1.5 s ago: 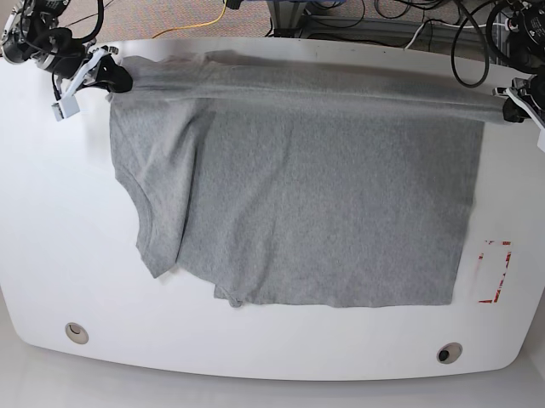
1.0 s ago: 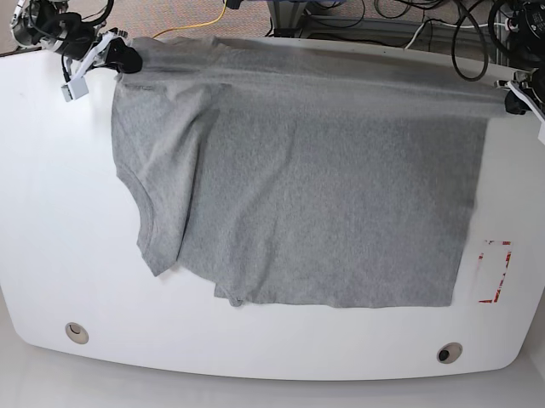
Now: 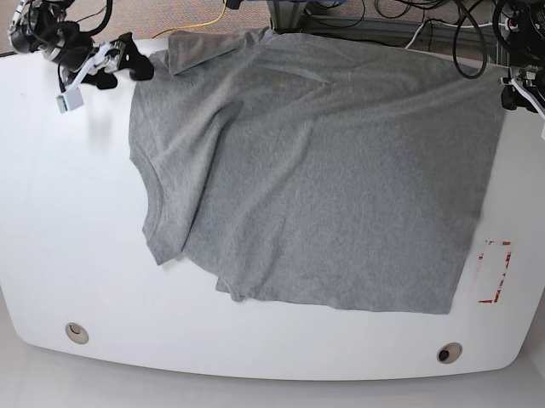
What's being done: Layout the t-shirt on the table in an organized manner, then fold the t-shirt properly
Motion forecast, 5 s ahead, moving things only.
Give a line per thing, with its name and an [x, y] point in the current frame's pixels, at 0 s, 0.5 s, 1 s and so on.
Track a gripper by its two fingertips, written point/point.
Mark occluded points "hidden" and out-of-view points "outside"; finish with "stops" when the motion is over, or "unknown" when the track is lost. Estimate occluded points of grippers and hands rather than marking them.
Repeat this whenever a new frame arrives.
grey t-shirt: [315, 167] [315, 167] [315, 167] [309, 167] [301, 167] [293, 167] [275, 165] [275, 165] [277, 165] [283, 165] [305, 161]
robot's left gripper: [526, 114]/[507, 112] [539, 135]/[517, 133] [543, 163]/[522, 161] [543, 162]/[522, 160] [543, 162]/[522, 160] [533, 170]/[511, 167] [512, 174]/[489, 169] [460, 216]/[436, 212] [407, 232]/[401, 230] [402, 220]/[400, 219] [431, 210]/[429, 210]
robot's right gripper: [148, 80]/[116, 88] [126, 172]/[87, 176] [145, 231]/[109, 230] [171, 235]/[139, 231] [168, 236]/[159, 234] [137, 227]/[135, 227] [114, 226]/[112, 226] [115, 225]/[113, 225] [123, 218]/[122, 219] [124, 215]/[123, 215] [118, 215]/[106, 215]

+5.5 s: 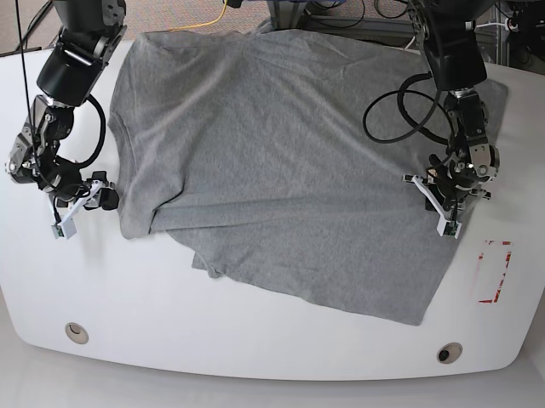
grey t-shirt: [307, 161] [309, 161] [310, 161] [310, 161] [309, 160] [308, 160] [308, 160] [310, 159] [309, 158] [313, 154] [317, 151]
robot's left gripper: [431, 208]/[429, 207] [433, 205]/[431, 204] [434, 203]/[431, 202] [433, 201]/[431, 201] [434, 201]/[432, 200] [434, 199]/[432, 199] [434, 199]/[432, 198] [437, 198]/[435, 198] [438, 198]/[436, 197] [440, 196]/[438, 195] [464, 218]/[440, 216]
robot's right gripper: [114, 210]/[98, 209] [126, 214]/[102, 209] [133, 223]/[112, 216] [138, 225]/[128, 222] [120, 229]/[117, 228] [106, 221]/[103, 220] [137, 228]/[112, 220] [136, 224]/[133, 223] [106, 224]/[102, 223] [105, 221]/[97, 219] [127, 223]/[100, 227]

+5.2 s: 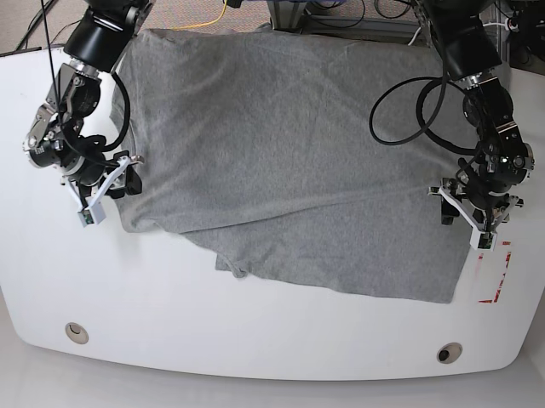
grey t-shirt: [318, 150] [318, 150] [317, 151] [283, 158] [266, 161] [265, 161] [265, 161] [266, 163] [270, 173] [265, 182] [263, 185]
robot's left gripper: [470, 231]/[445, 228] [461, 222]/[440, 221] [441, 211]/[433, 210] [422, 216]/[415, 215] [405, 233]/[398, 232] [425, 246]/[409, 244] [429, 202]/[416, 198] [429, 195]/[417, 192] [431, 215]/[419, 212] [426, 229]/[415, 227] [419, 241]/[405, 238]
robot's right gripper: [136, 200]/[117, 203] [145, 178]/[140, 178] [147, 186]/[142, 186] [105, 200]/[101, 199] [99, 217]/[90, 215] [95, 228]/[73, 226] [115, 186]/[99, 186] [128, 170]/[112, 168] [130, 189]/[120, 187] [125, 206]/[115, 204] [125, 221]/[103, 219]

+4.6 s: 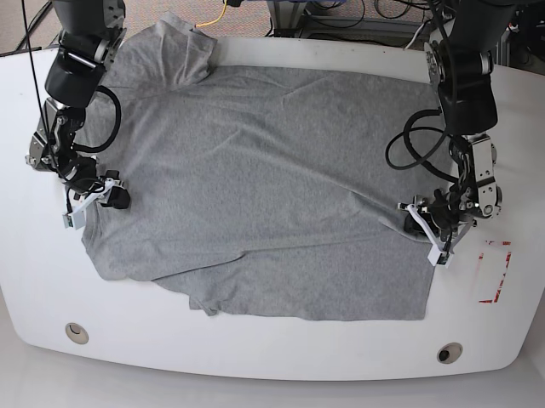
robot's left gripper: [422, 233]/[411, 231] [425, 249]/[407, 244] [462, 243]/[442, 238] [477, 209]/[457, 204] [498, 171]/[477, 165] [508, 161]/[487, 156] [507, 133]/[488, 131] [493, 121]/[475, 120] [466, 123]/[449, 121] [465, 114]/[447, 112] [463, 110]/[445, 107]
robot's right gripper: [125, 207]/[114, 205] [127, 225]/[101, 226] [102, 154]/[75, 149] [115, 100]/[89, 93] [116, 85]/[91, 77] [132, 92]/[106, 87] [120, 85]/[116, 84] stops

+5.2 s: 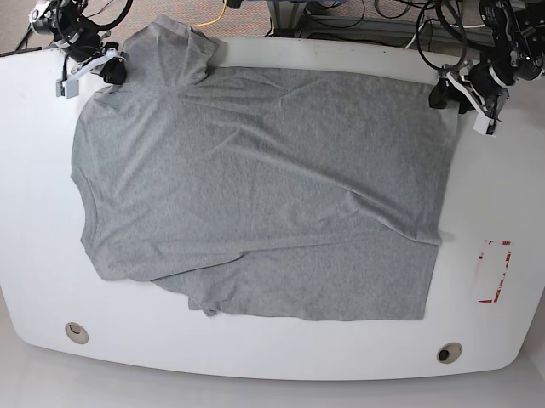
grey t-shirt: [263, 185] [262, 185] [262, 184] [264, 181] [266, 177] [265, 180] [261, 193] [256, 206] [255, 210] stops
robot's left gripper: [452, 111]/[434, 107] [442, 109]/[436, 108] [439, 107]/[438, 107] [438, 91]/[436, 91] [451, 87]/[449, 87] [453, 129]/[451, 128] [447, 162]/[445, 161] [445, 188]/[443, 187] [444, 192]/[442, 192] [443, 193]/[441, 193] [446, 197]/[444, 197]
robot's right gripper: [119, 83]/[118, 83] [119, 83]/[118, 83] [118, 83]/[118, 83] [117, 65]/[116, 65] [116, 63]/[115, 63] [114, 86]/[113, 86] [110, 113]/[109, 113] [100, 134]/[99, 134] [95, 155]/[94, 155] [95, 166]/[94, 166] [98, 164]/[98, 164]

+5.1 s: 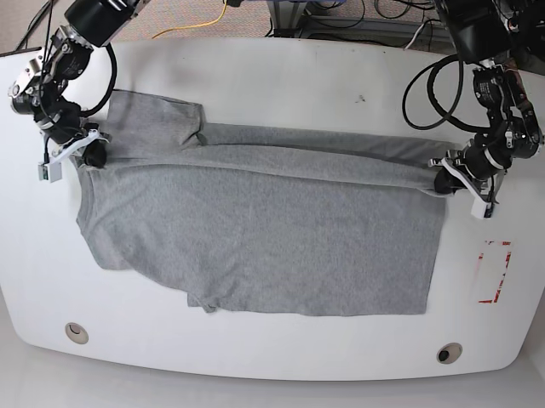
robot's left gripper: [444, 196]/[442, 196] [439, 198]/[438, 198] [439, 198]/[437, 198] [440, 202]/[438, 202] [442, 207]/[439, 207] [456, 211]/[434, 209] [473, 228]/[449, 225] stops
robot's right gripper: [99, 165]/[98, 165] [95, 174]/[95, 174] [93, 177]/[92, 177] [93, 184]/[88, 183] [99, 184]/[80, 180] [114, 144]/[80, 141] [130, 117]/[101, 110] [134, 121]/[110, 114] [141, 119]/[133, 117] [147, 121]/[145, 121] [154, 150]/[153, 150]

